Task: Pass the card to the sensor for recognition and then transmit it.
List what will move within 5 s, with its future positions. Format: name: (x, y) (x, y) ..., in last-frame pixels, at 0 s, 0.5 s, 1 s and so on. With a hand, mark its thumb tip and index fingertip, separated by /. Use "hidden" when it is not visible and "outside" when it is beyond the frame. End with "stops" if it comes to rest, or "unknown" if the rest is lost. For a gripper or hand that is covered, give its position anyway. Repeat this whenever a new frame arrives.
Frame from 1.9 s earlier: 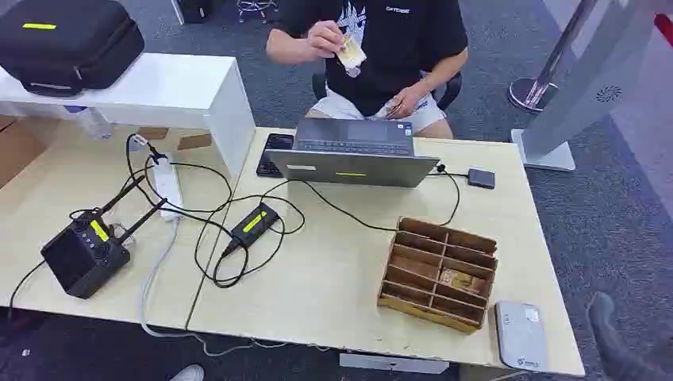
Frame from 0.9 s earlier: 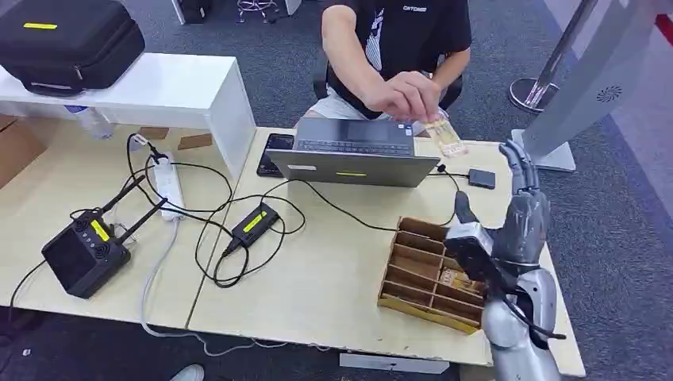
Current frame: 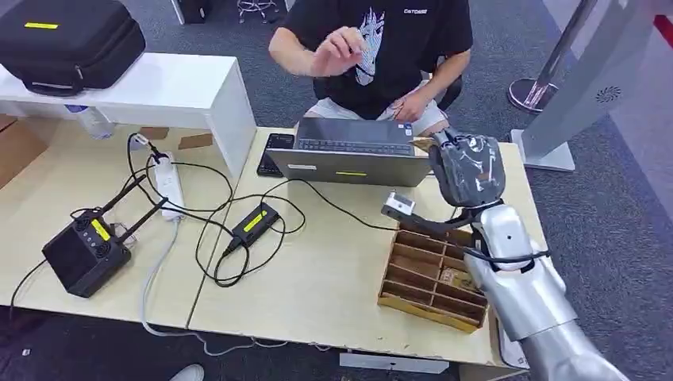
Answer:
yellow printed card: (429, 142) (425, 183) (506, 248) (552, 291) (546, 302) (540, 313) (538, 321) (533, 325) (522, 326) (496, 319) (492, 322)
robot hand: (433, 149)/(436, 137) (435, 190)/(434, 179) (512, 255)/(519, 246) (555, 297)/(568, 289) (548, 307)/(563, 297) (541, 316)/(558, 305) (539, 323)/(555, 310) (534, 327)/(548, 312) (529, 314)/(540, 305) (529, 286)/(525, 277) (516, 279)/(513, 268)
human hand on the left: (350, 60)/(364, 44) (369, 98)/(370, 109) (372, 102)/(373, 110) (376, 105)/(376, 112) (382, 106)/(382, 114) (389, 108)/(387, 117) (388, 103)/(384, 114) (391, 99)/(390, 111) (395, 99)/(397, 111) (398, 93)/(399, 109) (406, 92)/(411, 104)
human hand on the right: (394, 105)/(393, 119) (372, 97)/(365, 103) (381, 98)/(372, 107) (388, 100)/(378, 110) (391, 104)/(383, 113) (394, 108)/(387, 115) (393, 103)/(384, 111) (391, 99)/(388, 109) (393, 97)/(393, 108) (401, 95)/(397, 108) (417, 91)/(409, 104)

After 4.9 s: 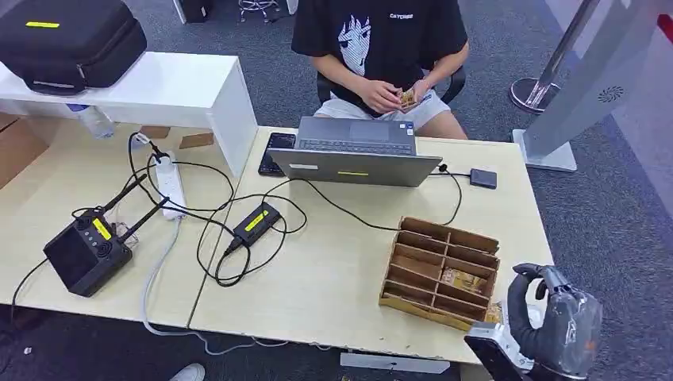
yellow printed card: (493, 321) (488, 324) (488, 324) (488, 324) (488, 313) (488, 302) (488, 292) (504, 286) (521, 286) (537, 306) (534, 313)
robot hand: (520, 278)/(515, 268) (498, 284)/(503, 267) (478, 299)/(543, 246) (481, 298)/(547, 245) (481, 300)/(546, 247) (481, 303)/(545, 249) (482, 305)/(544, 251) (501, 295)/(528, 263) (520, 289)/(519, 276) (531, 304)/(533, 293) (528, 312)/(530, 301)
human hand on the left: (399, 92)/(403, 104) (437, 95)/(443, 104) (496, 200)/(514, 217) (494, 286)/(494, 302) (488, 278)/(492, 290) (482, 270)/(490, 278) (476, 262)/(488, 266) (457, 198)/(477, 207) (430, 132)/(450, 143) (382, 72)/(381, 83) (383, 81)/(381, 92)
human hand on the right: (413, 94)/(405, 105) (430, 80)/(425, 97) (463, 109)/(448, 117) (451, 113)/(444, 120) (455, 113)/(444, 122) (458, 114)/(445, 124) (462, 115)/(446, 126) (456, 111)/(442, 122) (444, 107)/(431, 117) (409, 100)/(398, 109) (398, 92)/(389, 102)

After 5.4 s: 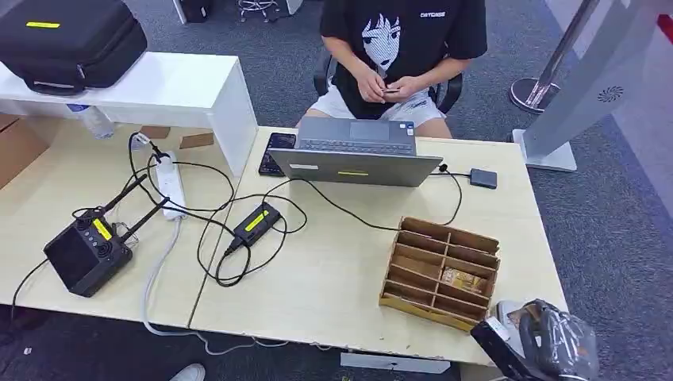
yellow printed card: (531, 319) (487, 223) (443, 128) (408, 94) (379, 102) (380, 97) stops
robot hand: (526, 318)/(527, 307) (484, 222)/(480, 210) (442, 126)/(433, 112) (426, 144)/(428, 107) (429, 238)/(450, 165) (460, 262)/(474, 200) (474, 271)/(480, 216) (469, 265)/(468, 209) (472, 262)/(470, 215) (476, 255)/(472, 228) (480, 255)/(477, 235)
human hand on the left: (384, 88)/(382, 100) (396, 88)/(399, 92) (407, 87)/(416, 84) (400, 90)/(405, 90) (381, 96)/(375, 104) (385, 89)/(377, 105) (387, 83)/(378, 104) stops
human hand on the right: (389, 86)/(383, 96) (406, 85)/(398, 96) (422, 85)/(413, 97) (412, 89)/(403, 100) (385, 98)/(374, 106) stops

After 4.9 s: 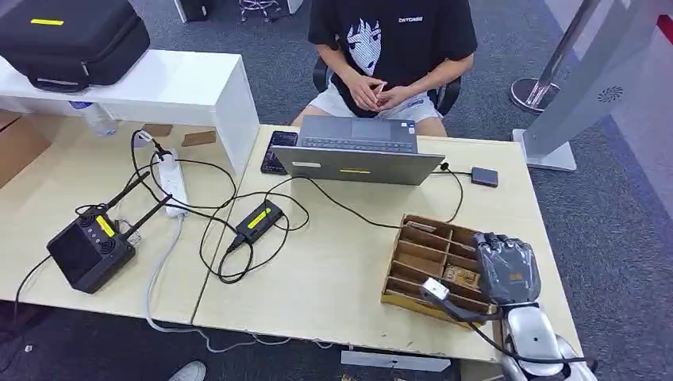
robot hand: (481, 254)/(476, 238) (478, 261)/(478, 222) (471, 265)/(474, 208) (452, 257)/(452, 200) (432, 249)/(430, 192) (418, 241)/(413, 189) (425, 229)/(420, 205) (435, 227)/(431, 215) (445, 216)/(440, 205) (434, 226)/(442, 184) (422, 280)/(441, 215)

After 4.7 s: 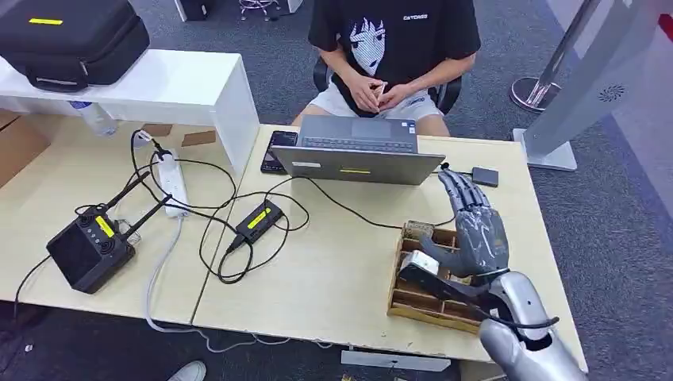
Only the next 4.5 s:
yellow printed card: (379, 93) (379, 93) (386, 101) (393, 107) stops
brown cardboard organizer: (446, 276) (446, 276) (446, 276) (446, 276) (446, 276) (447, 276) (450, 274) (457, 265) stops
beige patterned card: (419, 231) (419, 231) (419, 231) (419, 231) (419, 231) (419, 231) (422, 228) (431, 220) stops
yellow and green printed card: hidden hidden hidden hidden hidden hidden (435, 304) (444, 281) (442, 237) (461, 142)
robot hand: (424, 240)/(441, 175) (421, 306)/(441, 242) (404, 345)/(401, 286) (411, 341)/(397, 288) (424, 333)/(417, 280) (430, 323)/(426, 293) (437, 312)/(435, 300) (449, 291)/(445, 279) (465, 249)/(455, 233) (478, 147)/(474, 133)
human hand on the left: (385, 83)/(379, 105) (384, 84)/(377, 105) (392, 94)/(384, 114) (399, 99)/(391, 116) (396, 97)/(391, 115) (396, 97)/(392, 115) (397, 97)/(392, 115) (397, 94)/(396, 106) (403, 85)/(415, 76) (437, 104)/(447, 108)
human hand on the right: (382, 98)/(376, 108) (381, 98)/(376, 108) (391, 104)/(386, 116) (402, 105)/(395, 118) (401, 104)/(395, 118) (401, 104)/(395, 118) (402, 104)/(396, 118) (403, 104)/(396, 118) stops

